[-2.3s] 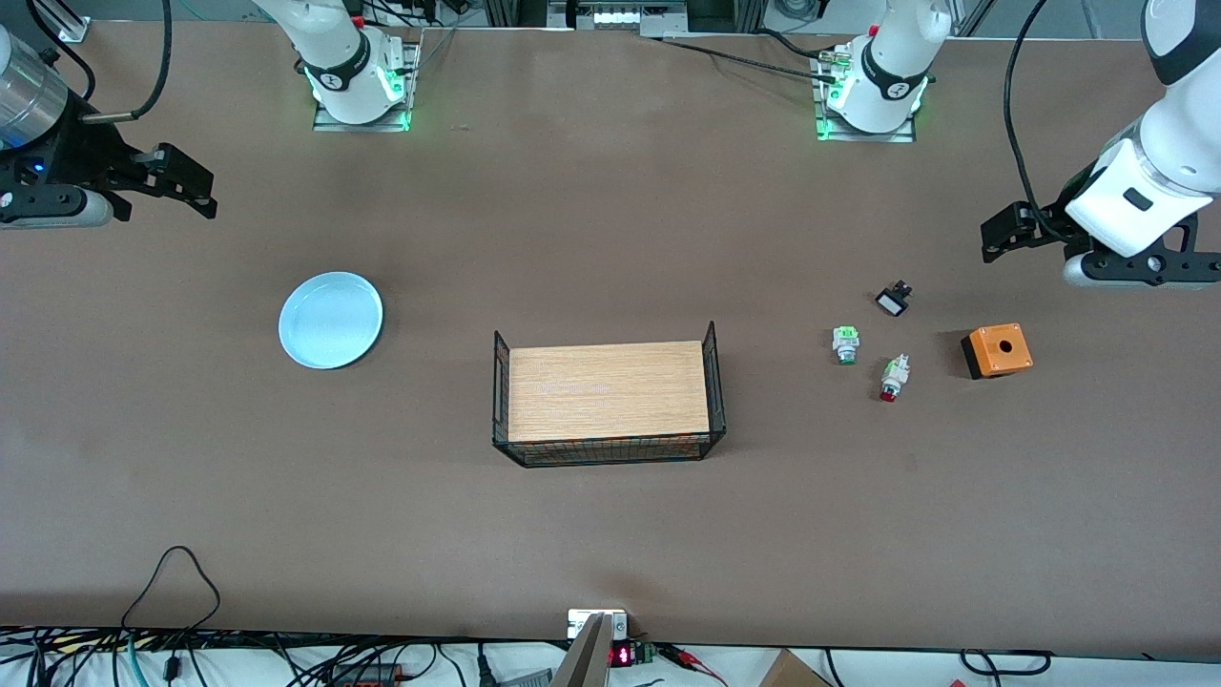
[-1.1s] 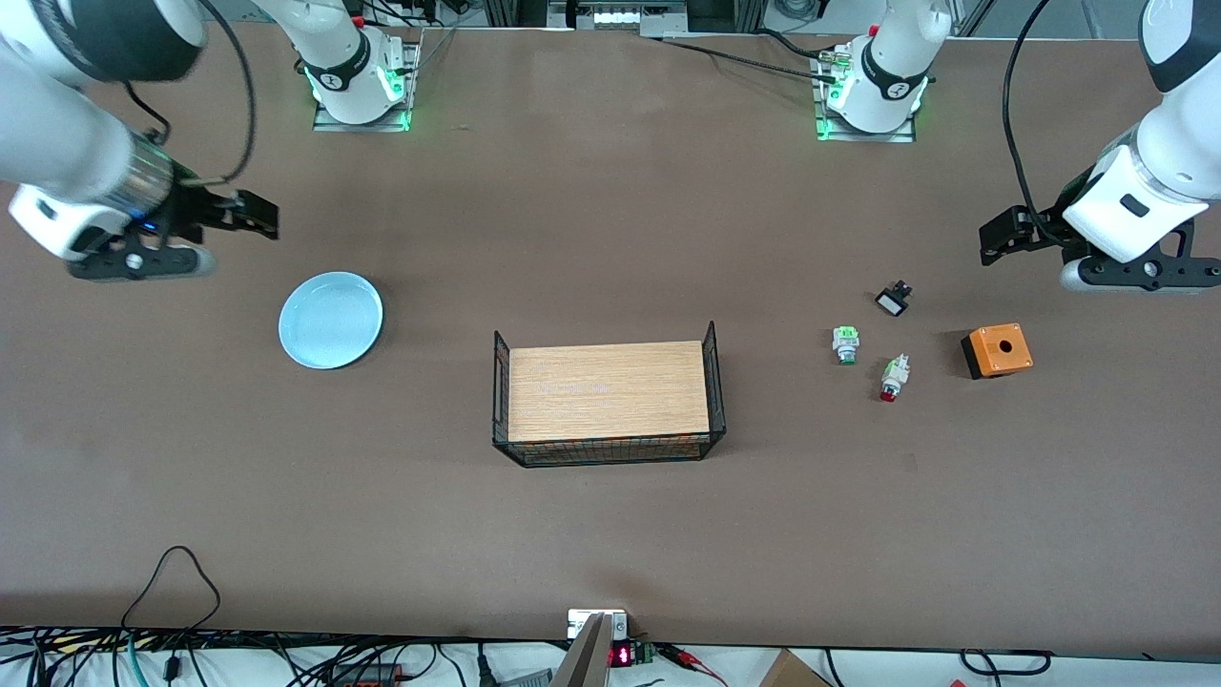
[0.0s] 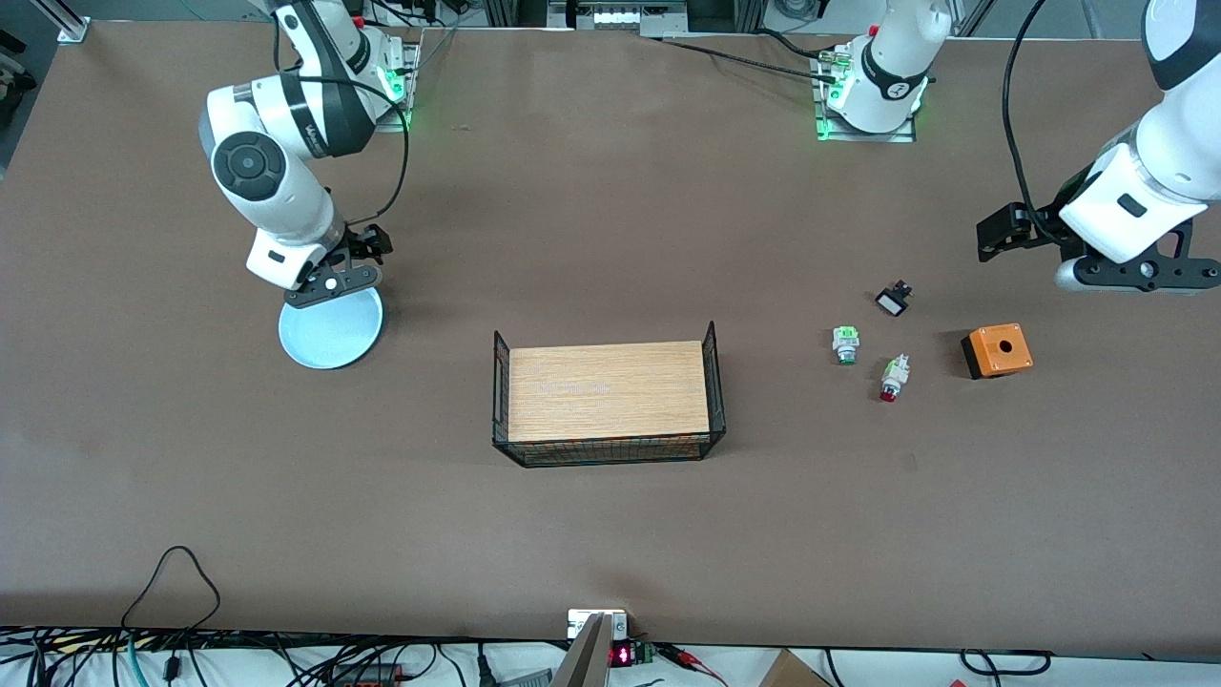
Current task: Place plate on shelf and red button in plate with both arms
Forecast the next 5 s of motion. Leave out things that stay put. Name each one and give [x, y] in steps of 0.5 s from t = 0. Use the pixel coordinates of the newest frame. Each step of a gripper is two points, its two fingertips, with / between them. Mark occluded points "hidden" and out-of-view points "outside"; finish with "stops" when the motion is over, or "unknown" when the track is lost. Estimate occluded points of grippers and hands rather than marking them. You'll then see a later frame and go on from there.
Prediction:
light blue plate: [330, 319] [330, 319] [330, 319] [328, 320] [326, 323] [327, 335] [328, 347] [347, 349] [418, 328] [505, 302] [558, 312]
robot's right gripper: [322, 277]/[375, 261] [349, 296]/[398, 280] [349, 309]/[392, 294] [358, 309]/[383, 300] [372, 306]/[376, 304] [381, 309]/[383, 308] [376, 317]/[377, 317] [385, 302]/[387, 301] [452, 277]/[453, 276] [537, 237]/[538, 236] [584, 245]/[584, 244]

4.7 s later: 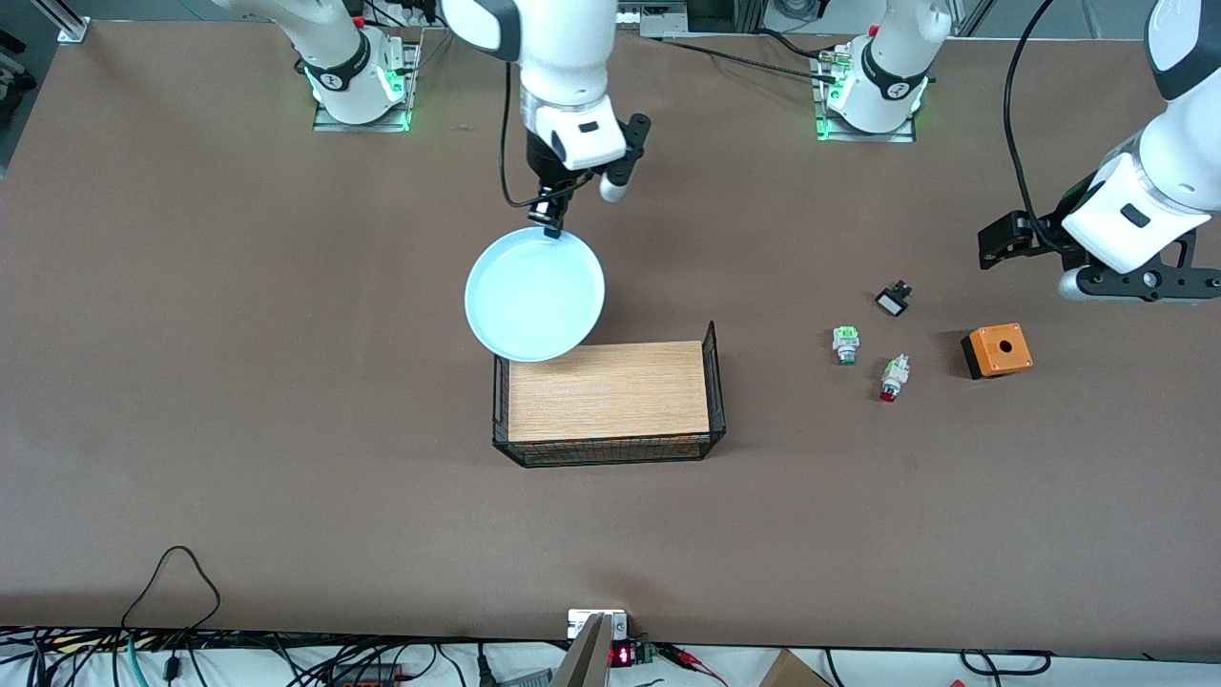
light blue plate: [534, 294] [571, 321] [607, 348] [603, 369] stops
robot's left gripper: [984, 262]/[1060, 264] [984, 262]/[1060, 264] [984, 262]/[1060, 264] [984, 262]/[1060, 264] [984, 262]/[1060, 264] [984, 262]/[1060, 264] [983, 262]/[1060, 264] [952, 273]/[1022, 276] [903, 343]/[962, 350] [888, 365]/[940, 382] [879, 364]/[926, 381]
robot's right gripper: [552, 236]/[552, 235] [601, 255]/[602, 254] [612, 293]/[612, 292] [607, 316]/[607, 315] [607, 326]/[610, 311] [605, 320]/[616, 277] [466, 344]/[512, 295] [298, 365]/[364, 326] [172, 345]/[249, 319] [140, 295]/[218, 287] [149, 259]/[222, 258]

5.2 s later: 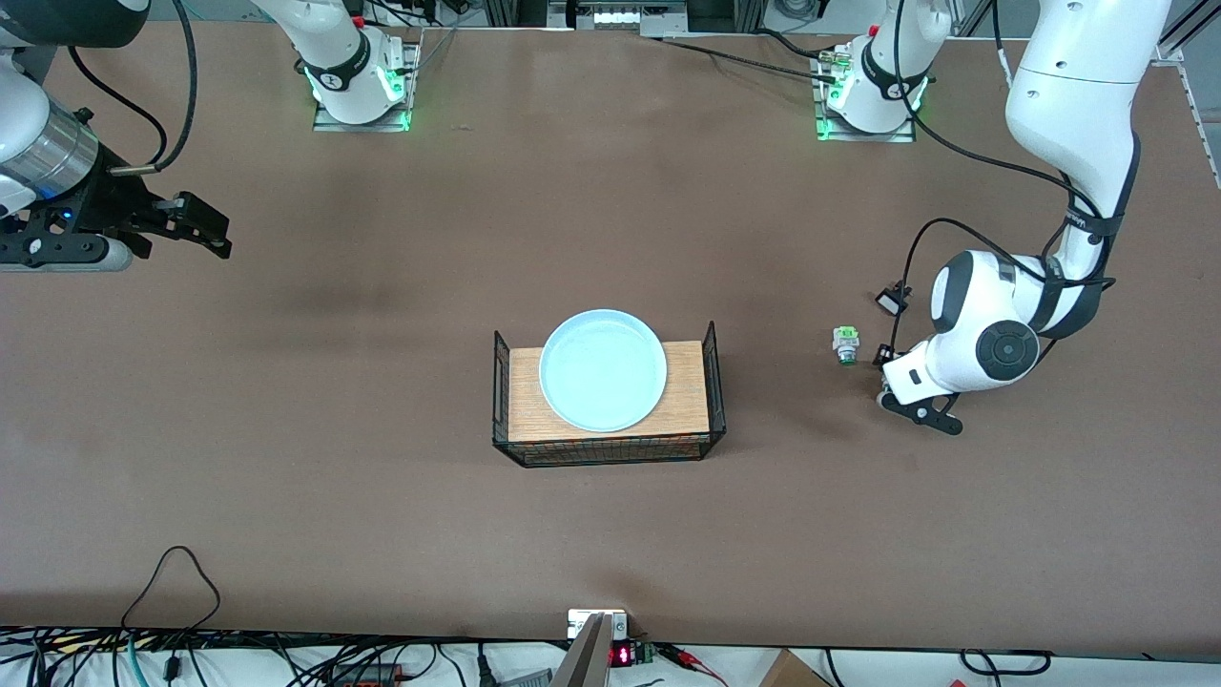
red button with white body: hidden hidden hidden [841, 357] hidden hidden hidden [610, 385] stops
robot's left gripper: [882, 366]/[915, 379] [897, 369]/[915, 376] [896, 358]/[917, 368] [813, 321]/[834, 331] [693, 293]/[716, 299] [607, 329]/[629, 334] [593, 354]/[613, 358] [600, 364]/[621, 368] [592, 367]/[636, 374] [646, 332]/[711, 339] [771, 300]/[841, 310]
robot's right gripper: [151, 252]/[224, 252] [158, 253]/[230, 254] [161, 257]/[232, 258] [144, 255]/[213, 258] [150, 261]/[219, 264] [158, 253]/[228, 255] [133, 225]/[207, 227] [129, 220]/[203, 224] [130, 220]/[203, 224] [126, 219]/[200, 223] [120, 218]/[194, 222]

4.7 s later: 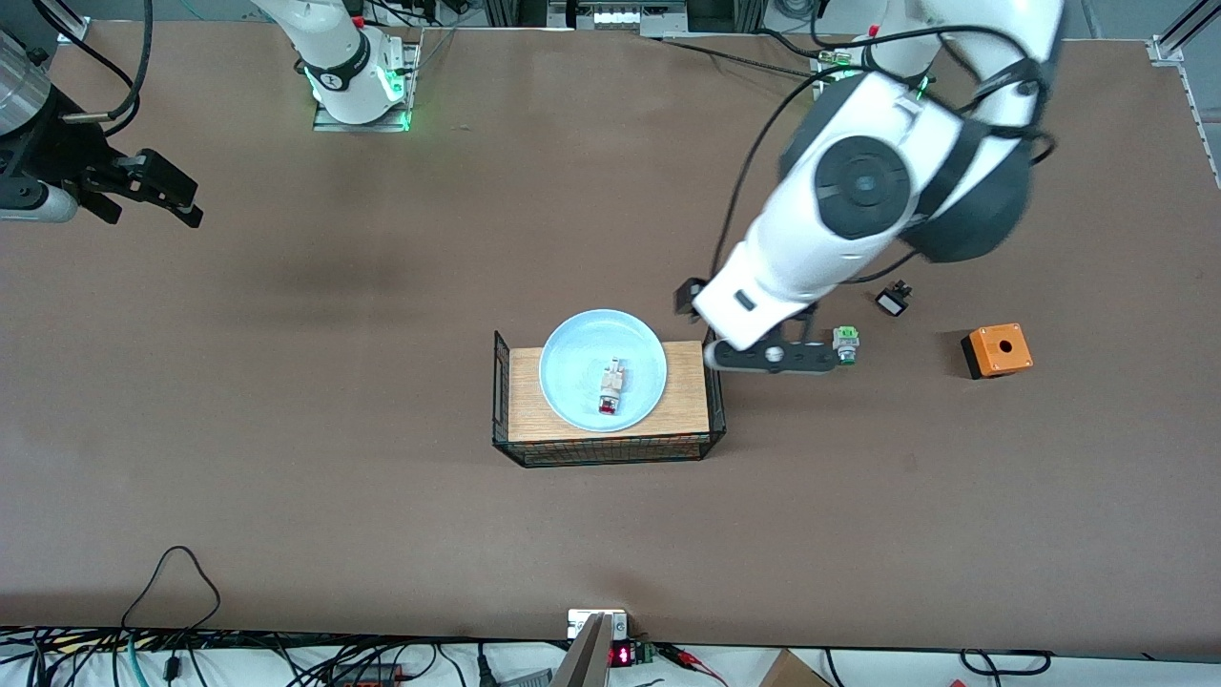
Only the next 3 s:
robot's left gripper: [695, 314]/[763, 318] [820, 305]/[892, 315] [960, 278]/[1037, 295] [1035, 252]/[1111, 259] [1030, 236]/[1106, 243] stops
robot's right gripper: [121, 217]/[195, 221] [119, 218]/[194, 222] [126, 220]/[200, 223] [121, 226]/[194, 232] [139, 238]/[212, 241] stops

